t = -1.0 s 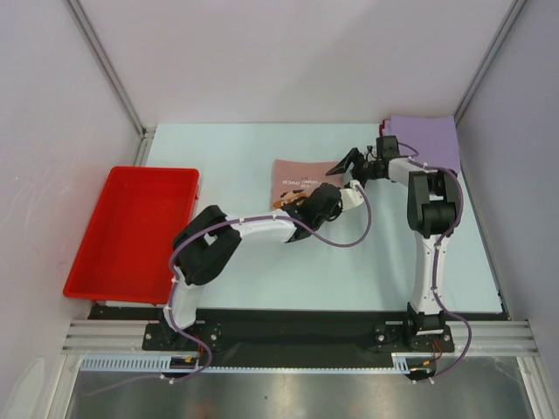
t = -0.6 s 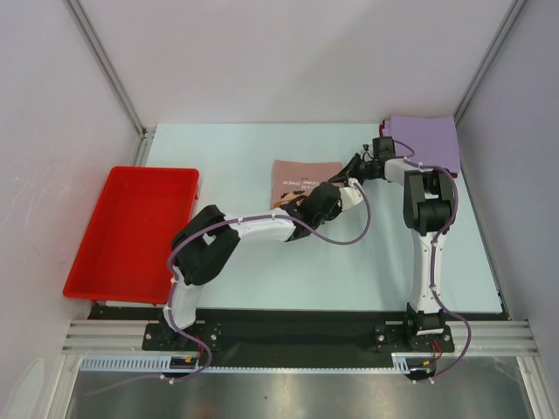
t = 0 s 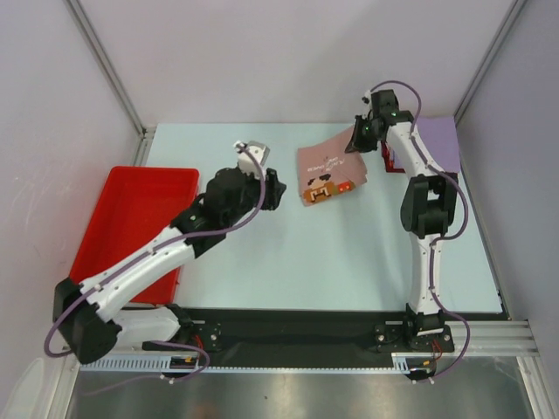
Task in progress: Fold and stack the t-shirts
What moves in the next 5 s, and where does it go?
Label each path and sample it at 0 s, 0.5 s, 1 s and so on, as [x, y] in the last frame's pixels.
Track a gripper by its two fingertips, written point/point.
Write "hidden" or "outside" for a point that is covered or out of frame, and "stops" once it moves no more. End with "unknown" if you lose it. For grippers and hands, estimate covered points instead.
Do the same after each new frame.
pink printed t-shirt: [331, 168] [364, 153] [392, 137] [398, 123] [398, 123] [403, 125] [405, 129] [409, 134] [416, 137] [420, 139] [421, 140]
robot's left gripper: [271, 182]/[285, 186] [265, 215]/[278, 220] [266, 222]/[278, 227] [264, 227]/[276, 231] [264, 231]/[276, 235] [265, 232]/[276, 236] [265, 233]/[276, 237] [264, 238]/[275, 242] [264, 240]/[275, 244] [263, 243]/[274, 247] [262, 244]/[273, 249]
robot's right gripper: [349, 152]/[349, 152] [389, 123]/[390, 123] [398, 111]/[398, 111] [410, 103]/[410, 103] [411, 104]/[411, 104] [411, 104]/[411, 104] [418, 103]/[418, 103] [427, 115]/[427, 115] [438, 121]/[438, 121] [442, 127]/[443, 127] [445, 130]/[446, 130]

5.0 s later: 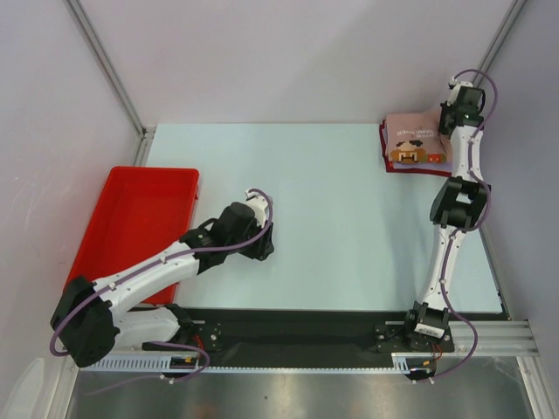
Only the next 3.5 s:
robot's left gripper: [262, 244]/[273, 249] [261, 242]/[272, 247] [257, 238]/[268, 243] [255, 244]/[266, 248] [249, 245]/[260, 249] [243, 229]/[262, 234] [238, 246]/[252, 246] [247, 264]/[255, 261]
robot's right gripper: [445, 129]/[446, 129] [436, 128]/[458, 128] [457, 116]/[459, 117] [459, 146]/[459, 146] [460, 161]/[460, 161] [443, 127]/[446, 129] [361, 224]/[377, 235] [356, 252]/[365, 266]

